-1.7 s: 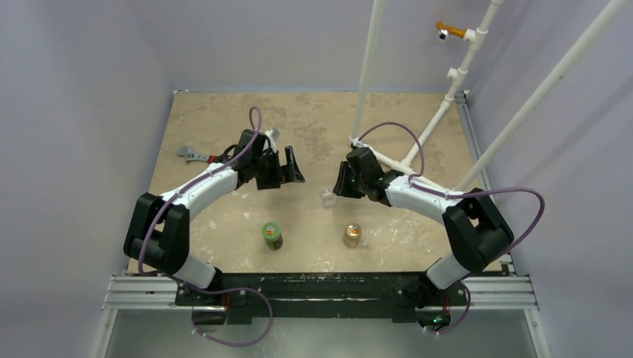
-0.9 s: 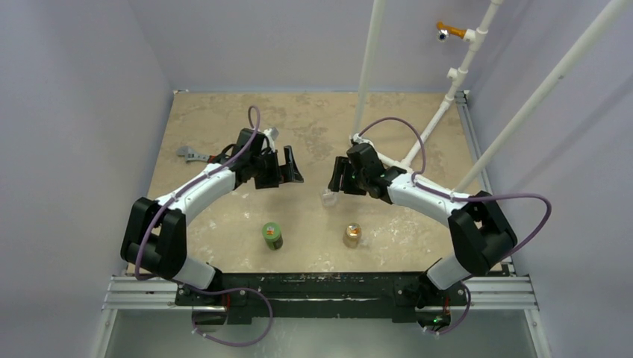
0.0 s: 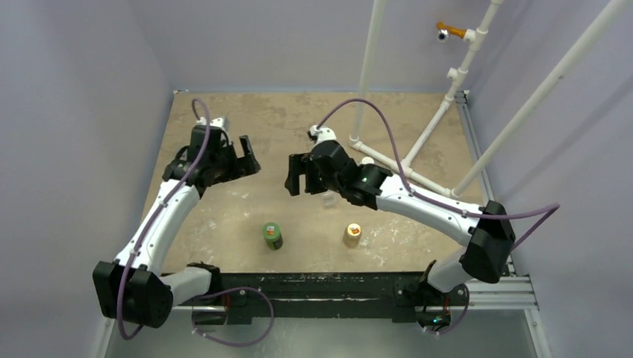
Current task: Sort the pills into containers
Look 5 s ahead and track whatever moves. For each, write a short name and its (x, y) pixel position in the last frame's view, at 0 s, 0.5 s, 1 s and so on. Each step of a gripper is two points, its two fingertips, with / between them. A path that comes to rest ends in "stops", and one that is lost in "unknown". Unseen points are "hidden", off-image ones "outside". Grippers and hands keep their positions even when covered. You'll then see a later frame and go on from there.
green pill bottle: (273, 238) (273, 238) (273, 238) (273, 238) (283, 222) (303, 192) (305, 191) (305, 191) (306, 190) (308, 190) (303, 184)
green bottle cap: (271, 231) (271, 231) hidden hidden hidden hidden (314, 182) (314, 182) (315, 180) (315, 178) (308, 170)
robot's left gripper: (234, 175)/(260, 167) (211, 182)/(236, 169) (208, 182)/(234, 168) (210, 184)/(235, 170) (220, 183)/(243, 171) (264, 173)/(284, 179) (287, 185)/(301, 203) (303, 192)/(310, 217) (310, 195)/(315, 213) (315, 195)/(320, 206) (298, 185)/(309, 194)
robot's right gripper: (286, 185)/(309, 180) (254, 229)/(278, 212) (258, 239)/(278, 223) (263, 241)/(279, 227) (271, 234)/(281, 226) (306, 183)/(317, 179) (303, 189)/(312, 186) (304, 190)/(311, 187) (303, 188)/(310, 184) (301, 189)/(316, 182) (305, 163)/(326, 163)

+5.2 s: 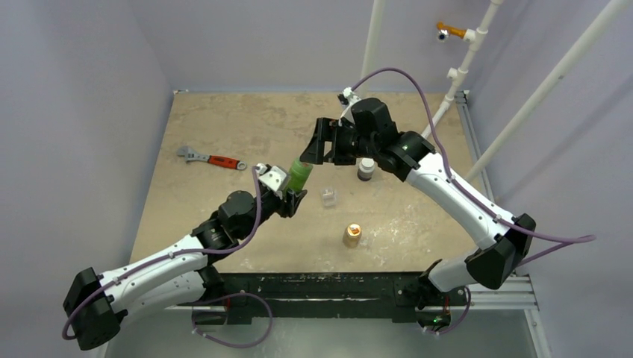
green pill bottle: (298, 178) (300, 177) (299, 175) (298, 172) (296, 169) (293, 166) (290, 163) (291, 163) (292, 169) (290, 173) (285, 169)
green bottle cap: (303, 164) (305, 163) (304, 161) (301, 158) (298, 155) (295, 152) (292, 149) (294, 150) (294, 153) (291, 156) (287, 153)
robot's left gripper: (295, 180)/(307, 190) (297, 180)/(308, 189) (297, 180)/(308, 189) (300, 178)/(312, 187) (308, 175)/(314, 186) (305, 179)/(311, 191) (286, 167)/(300, 174) (291, 167)/(304, 174) (297, 173)/(307, 182) (306, 190)/(308, 204) (289, 172)/(299, 183)
robot's right gripper: (301, 158)/(321, 159) (295, 162)/(310, 162) (293, 163)/(308, 164) (295, 161)/(305, 161) (287, 156)/(289, 148) (283, 168)/(287, 151) (289, 144)/(312, 141) (281, 149)/(299, 147) (286, 151)/(295, 148) (287, 169)/(287, 160) (285, 150)/(302, 139)

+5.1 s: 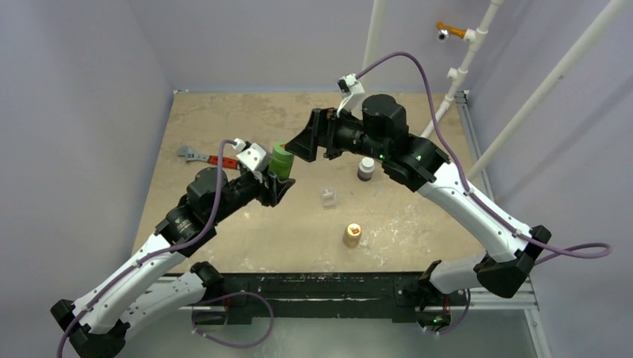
green pill bottle: (281, 165) (283, 167) (285, 170) (287, 179) (287, 184) (280, 170) (280, 167) (284, 168) (288, 172) (289, 183) (291, 190)
green bottle cap: (283, 150) (286, 152) (290, 155) (289, 162) (288, 164) (283, 153) (284, 151) (288, 152) (293, 156) (294, 164) (295, 171)
robot's left gripper: (283, 168)/(295, 179) (286, 169)/(298, 180) (287, 170)/(299, 180) (302, 179)/(308, 193) (304, 190)/(307, 206) (283, 167)/(294, 179) (283, 165)/(296, 176) (285, 166)/(297, 176) (296, 174)/(305, 186) (304, 188)/(307, 204) (307, 199)/(306, 217)
robot's right gripper: (286, 146)/(306, 140) (272, 152)/(293, 148) (277, 150)/(289, 148) (282, 159)/(288, 150) (283, 178)/(280, 156) (277, 143)/(299, 133) (272, 147)/(294, 141) (276, 147)/(288, 144) (285, 152)/(293, 146) (289, 171)/(286, 158) (295, 183)/(286, 168)

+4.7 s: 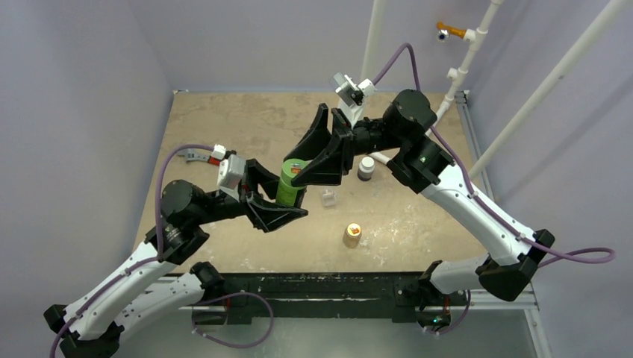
green pill bottle: (290, 188) (289, 185) (281, 163) (280, 156) (282, 159) (283, 165) (285, 174) (287, 184) (289, 177) stops
green bottle cap: (295, 168) (293, 167) (285, 145) (284, 139) (286, 143) (289, 147) (294, 153) (298, 159) (311, 212) (305, 260) (274, 285)
robot's left gripper: (306, 194)/(307, 212) (303, 192)/(305, 210) (283, 160)/(295, 171) (281, 159)/(294, 168) (282, 160)/(295, 169) (286, 170)/(297, 180) (298, 178)/(304, 192) (305, 192)/(307, 209) (299, 180)/(306, 194) (292, 178)/(302, 188) (290, 181)/(301, 190)
robot's right gripper: (293, 178)/(287, 164) (294, 181)/(281, 154) (282, 141)/(299, 130) (276, 137)/(300, 135) (277, 136)/(289, 136) (276, 145)/(284, 141) (282, 157)/(280, 146) (290, 169)/(283, 156) (282, 144)/(285, 134) (313, 151)/(327, 150) (321, 163)/(339, 164)

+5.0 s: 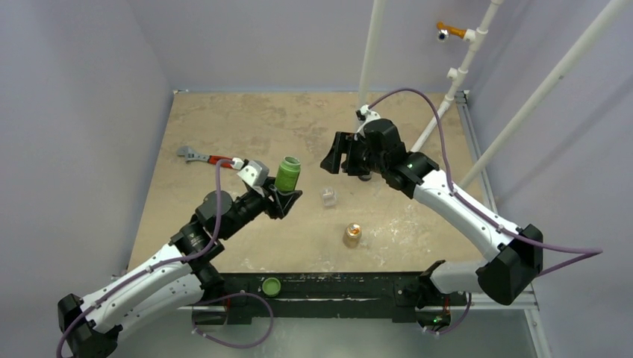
green pill bottle: (287, 176) (294, 186) (303, 196) (304, 198) (305, 195) (305, 193) (306, 191) (306, 189) (306, 189) (308, 191) (310, 194)
robot's left gripper: (291, 181)/(301, 190) (296, 194)/(306, 203) (306, 201)/(314, 211) (308, 199)/(316, 211) (304, 194)/(316, 211) (300, 188)/(314, 208) (301, 187)/(314, 208) (305, 189)/(314, 203) stops
robot's right gripper: (322, 164)/(339, 165) (325, 170)/(343, 170) (302, 189)/(320, 179) (298, 199)/(310, 192) (304, 194)/(312, 191) (305, 185)/(311, 185) (307, 186)/(312, 185) (307, 185)/(312, 185) (307, 186)/(312, 185) (307, 186)/(312, 185) (308, 181)/(324, 180)

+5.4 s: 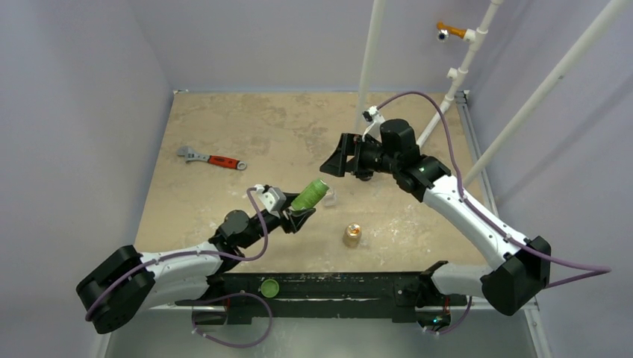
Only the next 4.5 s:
robot's right gripper: (321, 168)/(339, 168) (331, 177)/(347, 178) (335, 182)/(345, 182) stops

